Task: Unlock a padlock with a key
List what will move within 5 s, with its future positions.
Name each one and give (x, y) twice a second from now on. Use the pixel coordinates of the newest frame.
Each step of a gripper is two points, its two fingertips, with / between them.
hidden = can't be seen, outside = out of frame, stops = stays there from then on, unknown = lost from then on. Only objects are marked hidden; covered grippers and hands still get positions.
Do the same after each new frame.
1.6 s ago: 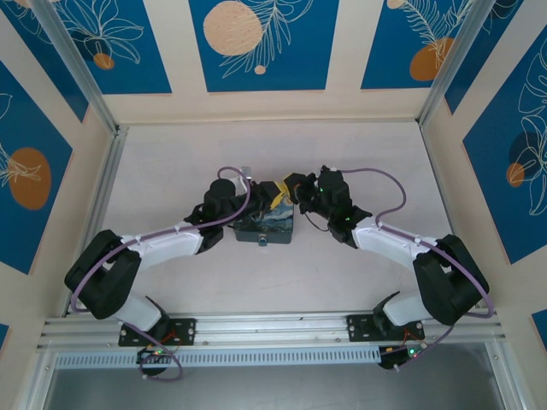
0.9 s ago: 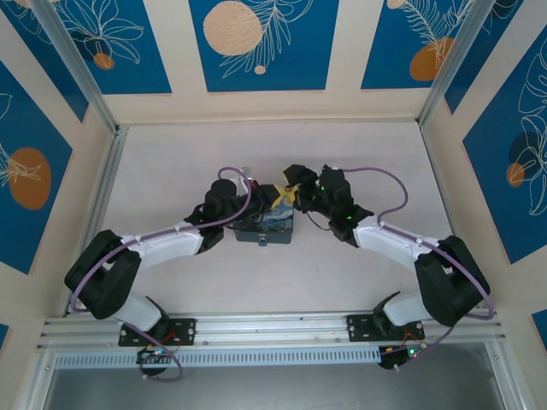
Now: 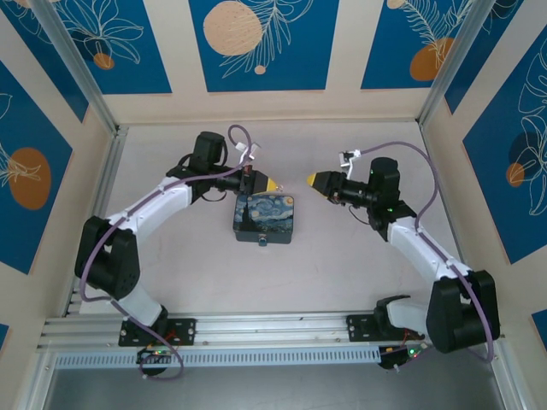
small silver keys on a ring: (279, 188) (279, 190) (279, 191) (279, 192) (279, 193) (280, 197) (279, 201) (269, 196) (269, 195) (270, 194) (271, 189)
robot's left gripper: (276, 188)/(276, 188) (277, 192)/(277, 192) (278, 193)/(278, 193) (278, 192)/(278, 192) (278, 192)/(278, 192) (267, 191)/(275, 178) (263, 190)/(267, 174) (269, 193)/(271, 184) (270, 191)/(271, 188) (271, 190)/(271, 189) (274, 183)/(274, 183)
robot's right gripper: (310, 174)/(314, 178) (287, 179)/(289, 181) (282, 180)/(283, 181) (281, 181)/(283, 182) (283, 184)/(283, 184) (290, 186)/(290, 186) (289, 187)/(289, 187) (280, 185)/(280, 185) (280, 185)/(280, 185) (280, 187)/(280, 187) (300, 170)/(322, 172)

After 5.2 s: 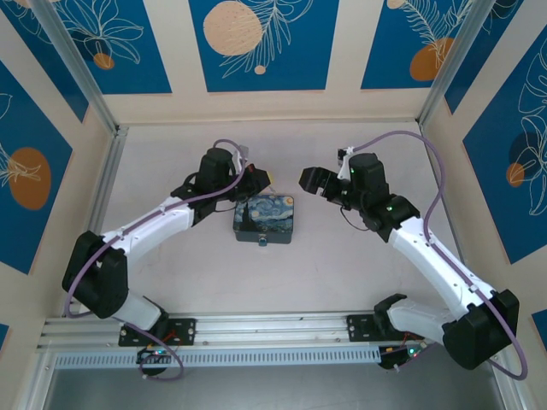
small silver keys on a ring: (272, 187) (265, 181) (263, 174) (261, 170) (261, 168) (264, 169) (274, 175) (269, 178) (267, 177) (269, 176) (273, 177)
robot's left gripper: (271, 179)/(271, 179) (260, 168)/(260, 168) (257, 158)/(257, 158) (256, 157)/(256, 157) (256, 156)/(256, 156) (252, 165)/(262, 153) (257, 178)/(263, 162) (264, 175)/(266, 167) (265, 176)/(266, 172) (265, 173)/(265, 173) (267, 165)/(267, 165)
robot's right gripper: (309, 170)/(330, 180) (295, 175)/(299, 191) (273, 160)/(269, 174) (268, 157)/(264, 165) (269, 157)/(269, 158) (272, 161)/(272, 161) (283, 166)/(283, 166) (275, 172)/(275, 172) (276, 169)/(276, 169) (276, 167)/(276, 168) (307, 182)/(308, 191)

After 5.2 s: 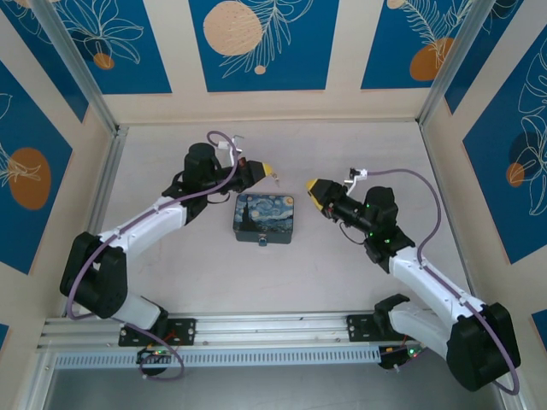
small silver keys on a ring: (275, 177) (277, 176) (278, 175) (278, 173) (278, 173) (277, 173) (281, 190) (287, 212) (287, 225) (284, 225) (283, 218)
robot's left gripper: (269, 169)/(269, 169) (273, 167)/(273, 167) (275, 165)/(275, 165) (276, 162)/(276, 162) (276, 163)/(276, 163) (276, 162)/(276, 162) (261, 175)/(269, 164) (234, 223)/(254, 218) (238, 250)/(260, 251) (248, 245)/(270, 250) (261, 234)/(283, 240)
robot's right gripper: (313, 177)/(315, 185) (297, 167)/(300, 172) (287, 161)/(288, 165) (285, 160)/(286, 163) (285, 162)/(285, 164) (285, 163)/(285, 163) (290, 173)/(290, 173) (300, 207)/(300, 207) (295, 219)/(295, 219) (294, 218)/(294, 218) (291, 206)/(291, 206)

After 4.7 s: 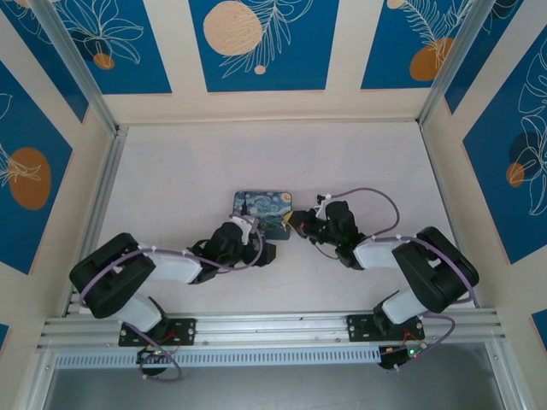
small silver keys on a ring: (283, 222) (283, 214) (283, 212) (283, 210) (283, 210) (283, 210) (283, 210) (284, 210) (285, 207) (285, 218) (285, 229)
robot's left gripper: (253, 241)/(275, 246) (263, 232)/(284, 237) (262, 229)/(283, 232) (267, 231)/(284, 229) (265, 228)/(277, 222) (263, 231)/(273, 225) (266, 229)/(273, 224) (266, 229)/(269, 227) (265, 229)/(266, 228) (268, 223)/(269, 222) (272, 224)/(273, 223)
robot's right gripper: (291, 212)/(291, 212) (291, 204)/(291, 204) (291, 204)/(291, 204) (292, 203)/(292, 203) (292, 203)/(292, 203) (292, 203)/(292, 203) (293, 203)/(293, 203) (294, 203)/(294, 203) (294, 199)/(294, 199) (298, 229)/(298, 229) (296, 231)/(296, 231)

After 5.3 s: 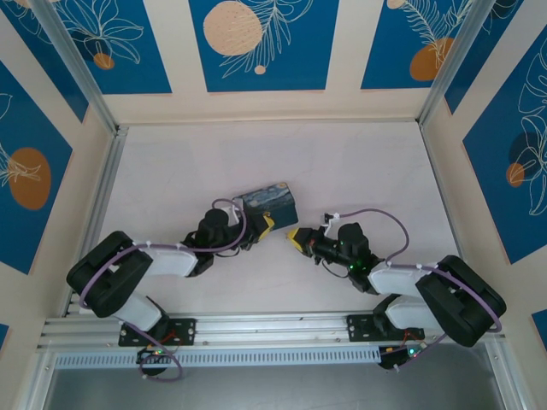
blue Starry Night tin box: (266, 208) (265, 208) (264, 207) (264, 207) (264, 207) (264, 207) (263, 206) (260, 205) (259, 205) (256, 208) (253, 212)
small blue padlock: (269, 225) (269, 223) (268, 222) (268, 221) (268, 221) (268, 221) (268, 221) (264, 217) (262, 217) (261, 224) (260, 231)
small silver keys on a ring: (285, 237) (282, 236) (279, 236) (278, 233) (277, 229) (275, 226) (275, 225) (271, 220) (267, 220) (266, 228) (266, 236)
robot's left gripper: (271, 222)/(271, 221) (269, 218)/(270, 217) (269, 218)/(269, 217) (269, 218)/(269, 216) (269, 218)/(269, 217) (269, 218)/(269, 217) (269, 218)/(269, 216) (266, 215)/(267, 213) (264, 214)/(264, 213) (260, 216)/(261, 215) (259, 229)/(260, 228)
robot's right gripper: (294, 228)/(294, 228) (293, 226)/(293, 226) (288, 226)/(288, 226) (284, 222)/(284, 222) (285, 221)/(285, 221) (285, 220)/(285, 220) (285, 219)/(285, 219) (281, 213)/(281, 213) (275, 213)/(275, 213) (270, 213)/(270, 213) (281, 212)/(281, 225)

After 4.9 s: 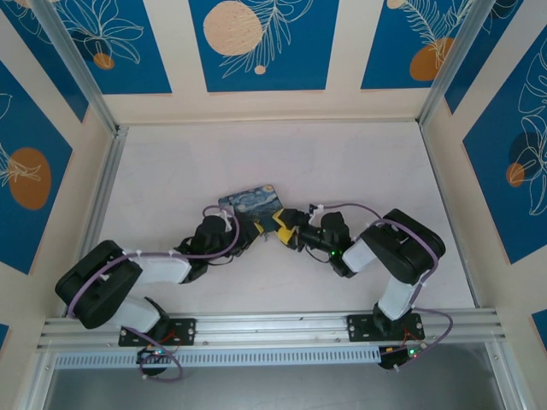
blue Starry Night tin box: (253, 212) (256, 212) (259, 212) (261, 213) (263, 212) (265, 213) (267, 215) (267, 217) (263, 210) (261, 205) (261, 205)
small blue padlock: (260, 231) (262, 232) (264, 232) (266, 232) (266, 232) (267, 232) (267, 239) (266, 244) (264, 238) hidden hidden
small silver keys on a ring: (266, 236) (267, 237) (268, 238) (269, 239) hidden hidden (272, 245) (270, 252) (264, 246) hidden hidden
robot's left gripper: (260, 229)/(260, 228) (258, 233)/(258, 232) (264, 230)/(265, 230) (265, 231)/(266, 230) (265, 230)/(266, 229) (268, 228)/(269, 227) (262, 240)/(267, 237) (248, 239)/(265, 230) (232, 235)/(252, 224) (238, 241)/(255, 234) (255, 235)/(269, 234)
robot's right gripper: (279, 210)/(279, 222) (286, 211)/(294, 220) (284, 239)/(295, 237) (275, 236)/(285, 231) (274, 231)/(275, 231) (275, 230)/(284, 226) (284, 225)/(294, 225) (274, 238)/(285, 240) (271, 212)/(282, 216) (281, 225)/(291, 228) (291, 225)/(301, 229)

